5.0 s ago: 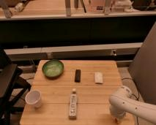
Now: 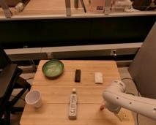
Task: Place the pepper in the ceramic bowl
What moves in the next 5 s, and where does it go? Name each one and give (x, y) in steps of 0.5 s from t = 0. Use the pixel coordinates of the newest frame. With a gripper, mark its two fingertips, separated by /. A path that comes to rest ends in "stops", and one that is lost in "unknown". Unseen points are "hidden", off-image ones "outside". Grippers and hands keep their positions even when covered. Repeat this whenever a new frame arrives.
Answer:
robot's right gripper: (120, 120)/(103, 108) (120, 123)/(103, 110) (120, 123)/(103, 111) (117, 122)/(105, 113) (114, 120)/(108, 116) (113, 118)/(112, 117) (114, 118)/(113, 117) (116, 117)/(113, 115) (117, 114)/(115, 112) (117, 113)/(116, 112) (117, 110)/(116, 109)

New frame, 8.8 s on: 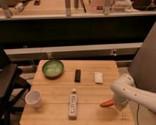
red pepper: (107, 104) (107, 104) (107, 104) (107, 104) (107, 104) (107, 104) (108, 105) (107, 104) (108, 103) (109, 100) (108, 97)
robot's right gripper: (120, 111)/(118, 110) (122, 112)/(114, 105) (121, 109)/(105, 96) (117, 108)/(102, 96) (115, 110)/(101, 98) (113, 109)/(103, 101) (109, 105)/(108, 104) (110, 105)/(108, 104) (111, 103)/(110, 102) (112, 101)/(110, 100) (111, 97)/(109, 96)

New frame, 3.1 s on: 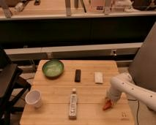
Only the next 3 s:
red pepper: (108, 105) (107, 104) (109, 103) (109, 99) (108, 97) (106, 92) (105, 89)
robot's right gripper: (109, 105)/(108, 104) (110, 104)/(109, 103) (111, 103)/(110, 102) (111, 100)/(110, 99) (111, 97)/(109, 96) (109, 92)/(107, 91) (106, 87)/(105, 87)

